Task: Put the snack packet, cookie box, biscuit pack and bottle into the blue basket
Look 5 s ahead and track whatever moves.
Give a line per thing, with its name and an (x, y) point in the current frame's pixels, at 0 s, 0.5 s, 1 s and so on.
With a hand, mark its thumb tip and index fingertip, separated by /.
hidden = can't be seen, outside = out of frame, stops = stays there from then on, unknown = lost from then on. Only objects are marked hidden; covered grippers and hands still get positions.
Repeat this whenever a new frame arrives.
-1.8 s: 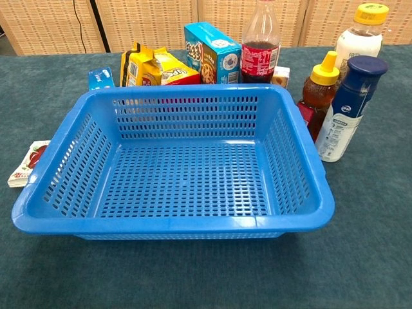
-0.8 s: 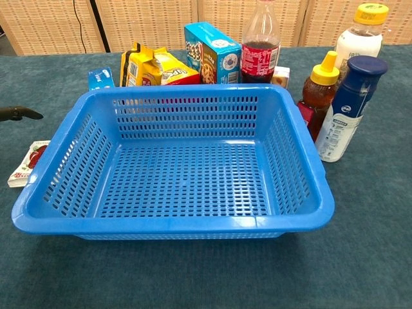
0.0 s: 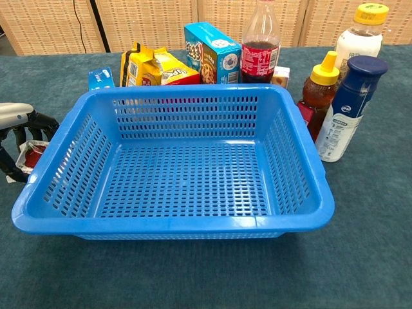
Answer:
white snack packet: (37, 162) (14, 87) (76, 89) (132, 159) (141, 183) (144, 189) stops
blue Oreo cookie box: (105, 98) (105, 98) (105, 98) (105, 98) (105, 98) (105, 98) (105, 98) (105, 98) (105, 98) (101, 99) (81, 75)
left robot hand: (32, 180)/(61, 136) (12, 113)/(27, 64) (70, 118)/(92, 64) (119, 186)/(153, 133) (93, 132)/(113, 54) (45, 88)/(65, 7) (52, 95)/(80, 33) (77, 108)/(114, 60) (79, 111)/(122, 71) (82, 107)/(111, 84) (65, 79)/(80, 57)

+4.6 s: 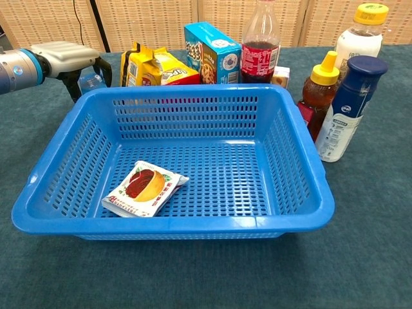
blue Oreo cookie box: (100, 100) (77, 68) (76, 45) (156, 90) (203, 134) (238, 168) (225, 167) stops
yellow biscuit pack: (140, 84) (140, 84) (140, 84) (140, 84) (140, 84) (140, 84) (140, 84) (140, 84) (140, 84) (136, 78) (129, 39)
left robot hand: (82, 106)/(108, 87) (61, 73)/(73, 50) (53, 44)/(81, 17) (129, 75)/(174, 45) (181, 110)/(235, 68) (218, 131)/(279, 72) (175, 81)/(237, 7) (128, 58)/(173, 9) (125, 82)/(163, 27) (134, 82)/(158, 42) (125, 37)/(142, 18)

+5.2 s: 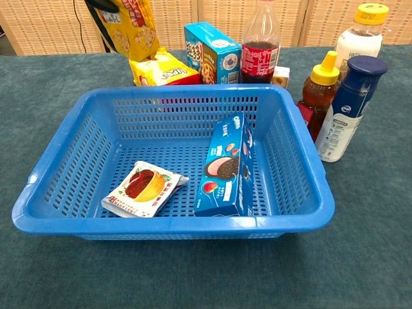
white snack packet: (144, 189) (144, 189) (144, 189) (144, 189) (157, 192) stops
yellow biscuit pack: (126, 16) (115, 73) (109, 128) (108, 165) (132, 160) stops
blue and white bottle: (348, 109) (348, 109) (348, 109) (348, 109) (348, 109) (348, 109) (348, 109) (348, 109) (348, 109) (357, 115) (374, 95)
left robot hand: (118, 10)/(136, 0) (108, 74)/(135, 41) (102, 130)/(136, 92) (100, 166)/(138, 132) (121, 100)/(176, 42) outside outside outside outside outside outside
right robot hand: outside outside outside outside outside outside outside (386, 122)/(360, 46) (357, 109)/(342, 57) (359, 71)/(361, 59) (377, 31)/(383, 26)

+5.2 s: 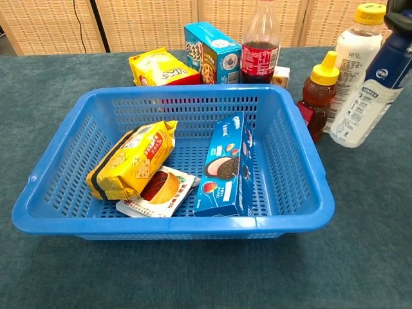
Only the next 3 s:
blue and white bottle: (380, 86) (314, 20) (201, 36) (171, 60) (144, 70) (156, 79) (194, 95)
right robot hand: (385, 18)/(390, 12) outside outside (129, 0)/(137, 0) (100, 4)/(109, 2) (148, 11)/(154, 5) outside

